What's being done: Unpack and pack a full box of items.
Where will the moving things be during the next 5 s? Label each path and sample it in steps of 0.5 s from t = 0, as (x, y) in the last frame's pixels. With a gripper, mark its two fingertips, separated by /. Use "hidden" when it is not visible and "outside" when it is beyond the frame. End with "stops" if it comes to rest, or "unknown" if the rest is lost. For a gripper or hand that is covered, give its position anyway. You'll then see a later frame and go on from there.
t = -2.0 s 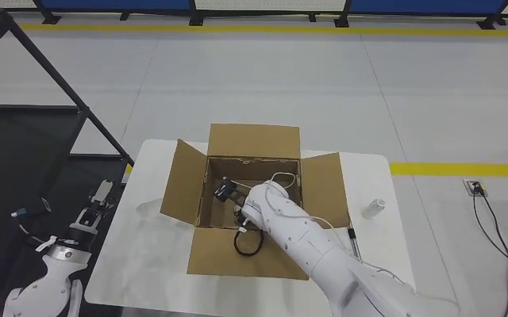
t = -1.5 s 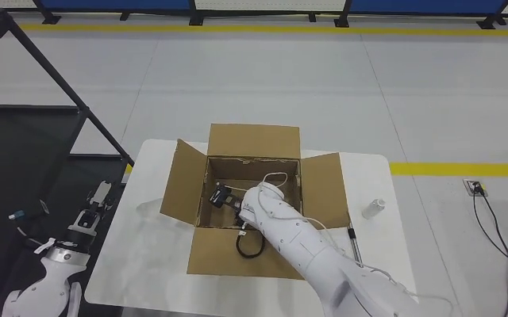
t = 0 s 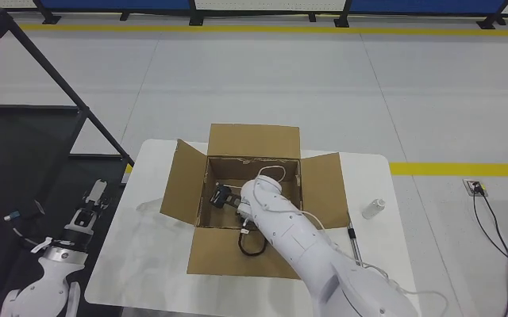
solder wire spool: hidden hidden hidden hidden (234, 188) (226, 182) (233, 175) (262, 174) (295, 174) (326, 195) (357, 217)
robot's left gripper: (99, 192)/(101, 182) (101, 192)/(103, 181) (98, 193)/(101, 182) (99, 193)/(101, 183) (105, 190)/(108, 181) (112, 190)/(117, 183) (113, 194)/(120, 188) (117, 197)/(124, 191) (116, 195)/(124, 189) (128, 190)/(139, 186) (116, 186)/(125, 180)
robot's right gripper: (243, 219)/(251, 205) (257, 222)/(270, 200) (254, 226)/(267, 202) (252, 220)/(260, 207) (235, 195)/(241, 186) (211, 178)/(217, 169) (232, 176)/(242, 167) (232, 176)/(242, 167) (282, 174)/(294, 165) (377, 216)/(389, 213) (382, 231)/(392, 232)

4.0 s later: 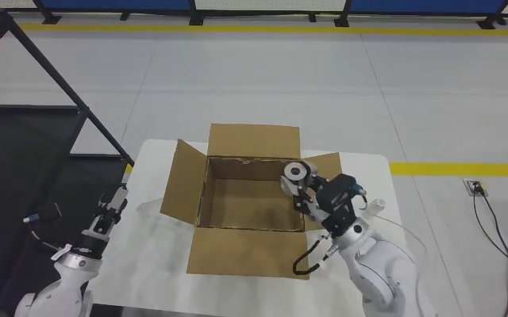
solder wire spool: (295, 174) (326, 195) (357, 217) (381, 234) (378, 234) (375, 234) (371, 233) (371, 233) hidden hidden hidden
robot's left gripper: (116, 195)/(124, 189) (128, 190)/(139, 186) (116, 186)/(125, 180) (110, 186)/(118, 179) (107, 184)/(115, 176) (107, 182)/(114, 173) (105, 182)/(112, 173) (105, 185)/(111, 176) (100, 192)/(105, 184) (97, 196)/(101, 189) (95, 198)/(98, 191)
robot's right gripper: (282, 174)/(294, 165) (377, 216)/(389, 213) (382, 231)/(392, 232) (373, 228)/(382, 229) (367, 228)/(383, 229) (366, 227)/(385, 229) (363, 229)/(402, 231) (370, 224)/(398, 219) (343, 222)/(362, 217) (328, 202)/(340, 208) (313, 209)/(327, 212)

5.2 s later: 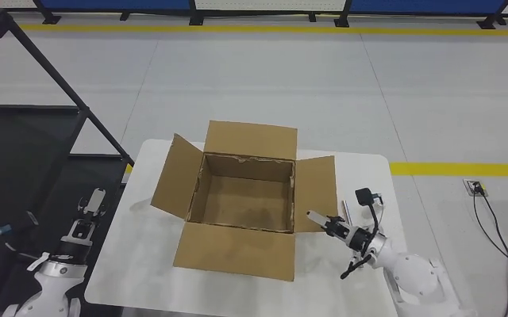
solder wire spool: hidden hidden (371, 233) (371, 233) (371, 233) (381, 225) (333, 210) (253, 194) (222, 182) (225, 183) (230, 183)
robot's right gripper: (308, 213)/(322, 215) (344, 214)/(360, 211) (362, 232)/(396, 227) (355, 238)/(397, 230) (359, 231)/(394, 228) (375, 221)/(386, 219) (333, 205)/(346, 200) (232, 199)/(242, 191) (216, 183)/(226, 176) stops

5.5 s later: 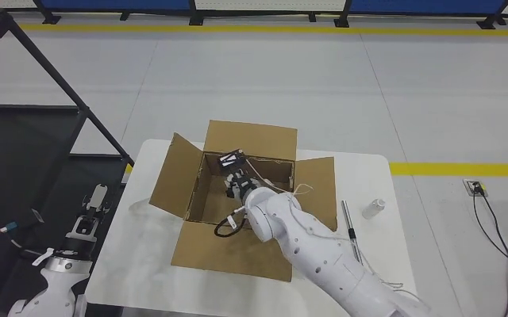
solder wire spool: (236, 184) (238, 192) (238, 196) hidden (238, 196) stops
metal rod with black band: (352, 234) (352, 234) (352, 234) (352, 234) (352, 234) (352, 234) (352, 234) (352, 234) (352, 234) (360, 206) (333, 181)
robot's right gripper: (228, 181)/(238, 177) (232, 190)/(241, 186) (213, 196)/(249, 181) (192, 190)/(233, 168) (275, 182)/(331, 173) (336, 226)/(386, 226) (337, 232)/(374, 233) (342, 232)/(362, 232) (342, 232)/(357, 233) (350, 224)/(351, 224) (360, 165)/(361, 165)

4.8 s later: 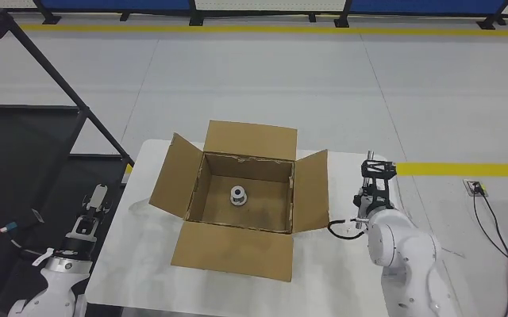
metal rod with black band: (364, 189) (285, 168) (256, 179) (258, 199) (260, 205) stops
small clear plastic bottle: hidden (373, 208) (373, 208) (373, 208) (373, 208) (373, 208) (373, 208) (373, 208) (373, 208) (379, 201) (335, 160)
robot's right gripper: (362, 189)/(364, 190) (282, 157)/(283, 157) (252, 181)/(253, 181) (260, 198)/(261, 198) (253, 201)/(265, 192) (235, 185)/(253, 171) (300, 174)/(356, 169) (362, 196)/(411, 211) (356, 201)/(397, 214) (374, 194)/(382, 198) (332, 152)/(343, 151)

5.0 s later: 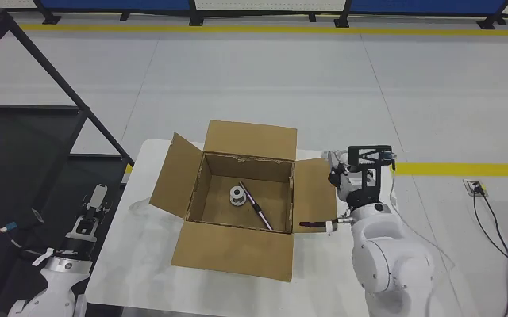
small clear plastic bottle: (335, 160) (256, 170) hidden hidden (260, 191) (260, 191) (260, 191) (260, 191) (260, 191) hidden hidden
robot's left gripper: (100, 196)/(102, 186) (100, 196)/(102, 186) (100, 196)/(102, 186) (100, 196)/(102, 186) (122, 189)/(138, 182) (150, 188)/(171, 188) (179, 194)/(203, 200) (196, 202)/(222, 208) (198, 201)/(224, 203) (198, 201)/(224, 202) (170, 187)/(189, 185)
robot's right gripper: (332, 152)/(343, 151) (249, 169)/(257, 165) (254, 187)/(263, 182) (241, 193)/(274, 175) (243, 175)/(291, 162) (265, 169)/(314, 163) (331, 179)/(356, 191) (303, 177)/(313, 175) (263, 174)/(275, 171) (246, 185)/(269, 175) (251, 179)/(275, 169)

